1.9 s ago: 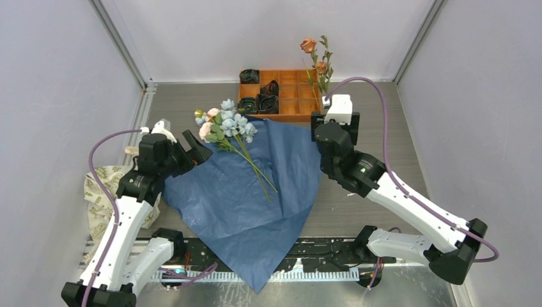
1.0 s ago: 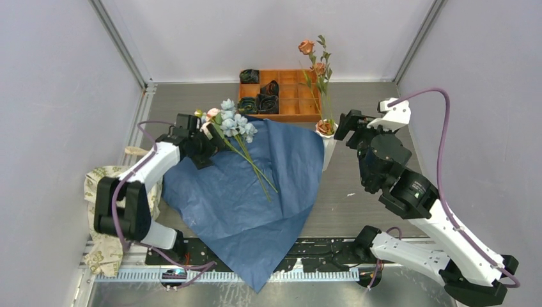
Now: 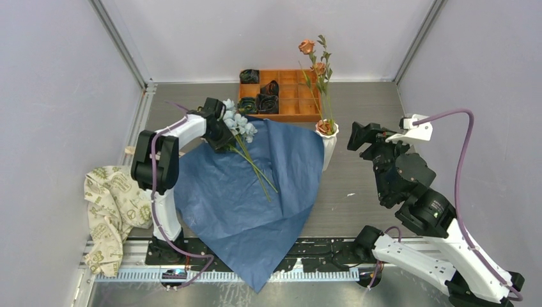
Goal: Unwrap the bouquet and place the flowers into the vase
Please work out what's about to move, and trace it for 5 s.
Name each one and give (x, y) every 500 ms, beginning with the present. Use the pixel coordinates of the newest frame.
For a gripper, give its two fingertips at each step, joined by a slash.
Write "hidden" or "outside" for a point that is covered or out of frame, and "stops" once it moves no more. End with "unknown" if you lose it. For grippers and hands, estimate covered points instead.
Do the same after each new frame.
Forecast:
pink rose stem: (222, 137) (218, 122) (214, 108) (230, 82) (277, 39) (313, 31) (334, 39) (340, 55) (341, 70) (342, 87) (346, 87)
orange rose stem: (319, 73) (319, 73) (319, 73) (319, 73) (319, 73) (319, 73) (319, 74) (319, 79) (316, 83) stops
robot's left gripper: (226, 152)/(234, 145) (230, 148)/(231, 147) (220, 132)/(221, 132) (227, 96)/(228, 95) (275, 42)/(276, 42) (334, 44)/(335, 44) (338, 51)/(339, 51) (334, 85)/(335, 86) (332, 94)/(333, 95) (325, 94)/(339, 101) (320, 96)/(337, 105)
robot's right gripper: (353, 122)/(378, 127) (353, 125)/(378, 129) (352, 127)/(377, 131) (352, 126)/(377, 131) (365, 129)/(389, 135) (375, 133)/(399, 139) (378, 134)/(402, 141) (378, 134)/(402, 141) (376, 135)/(400, 142) stops

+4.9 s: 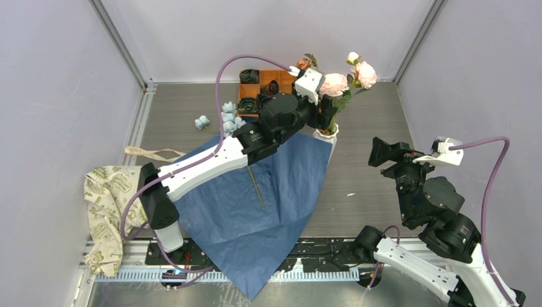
light blue flower stem: (238, 142) (238, 142) (238, 142) (238, 142) (238, 142) (238, 142) (238, 142) (238, 142) (238, 142) (237, 142) (236, 122)
robot's left gripper: (320, 98)/(338, 107) (298, 80)/(320, 92) (192, 86)/(226, 90) (148, 106)/(179, 107) (138, 115)/(169, 112) (135, 119)/(166, 116) (135, 120)/(167, 116) (136, 121)/(168, 118) (134, 123)/(166, 120) stops
robot's right gripper: (373, 136)/(397, 143) (360, 128)/(387, 133) (285, 94)/(312, 89) (229, 138)/(252, 129) (226, 154)/(246, 145) (235, 149)/(253, 143) (230, 154)/(248, 148) (232, 151)/(248, 146) (237, 151)/(245, 149) (240, 150)/(240, 150) (229, 129)/(230, 128)

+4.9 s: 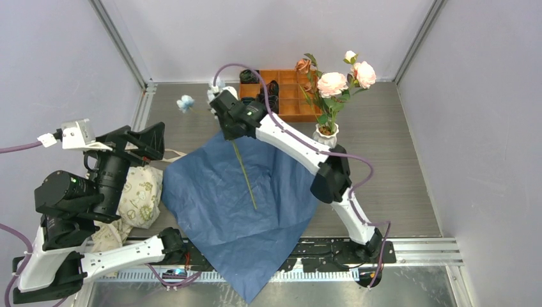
pink rose stem: (346, 87) (346, 87) (346, 87) (346, 87) (346, 87) (346, 87) (346, 87) (354, 93) (367, 115) (370, 122) (371, 124)
light blue flower stem: (227, 130) (295, 73) (342, 36) (350, 33) (347, 38) (342, 47) (334, 57) (340, 71) (339, 79) (335, 83) (333, 87)
orange rose stem: (313, 87) (313, 87) (313, 87) (313, 87) (313, 87) (313, 87) (313, 87) (322, 86) (357, 97) (365, 101) (364, 103)
robot's left gripper: (133, 124)/(165, 121) (135, 125)/(167, 121) (141, 124)/(174, 121) (144, 124)/(177, 121) (146, 124)/(179, 122) (147, 124)/(180, 121) (153, 122)/(187, 120) (161, 120)/(195, 119) (168, 121)/(203, 121) stops
robot's right gripper: (229, 135)/(230, 134) (261, 72)/(263, 72) (330, 43)/(332, 43) (337, 38)/(339, 38) (340, 52)/(342, 52) (338, 67)/(340, 67) (330, 81)/(332, 81) (333, 100)/(335, 100) (332, 107)/(333, 107) (330, 111)/(332, 111) (325, 115)/(344, 117)

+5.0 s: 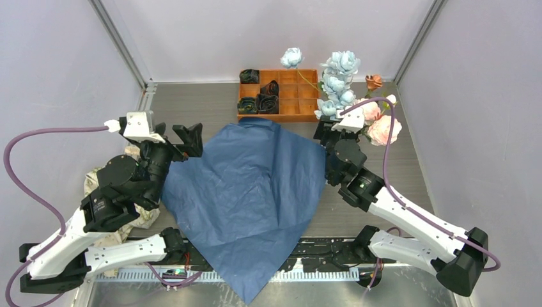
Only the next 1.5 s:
light blue flower stem: (333, 87) (324, 94) (321, 97) (321, 98)
robot's right gripper: (324, 116)/(344, 118) (322, 111)/(349, 114) (327, 99)/(360, 103) (353, 76)/(389, 86)

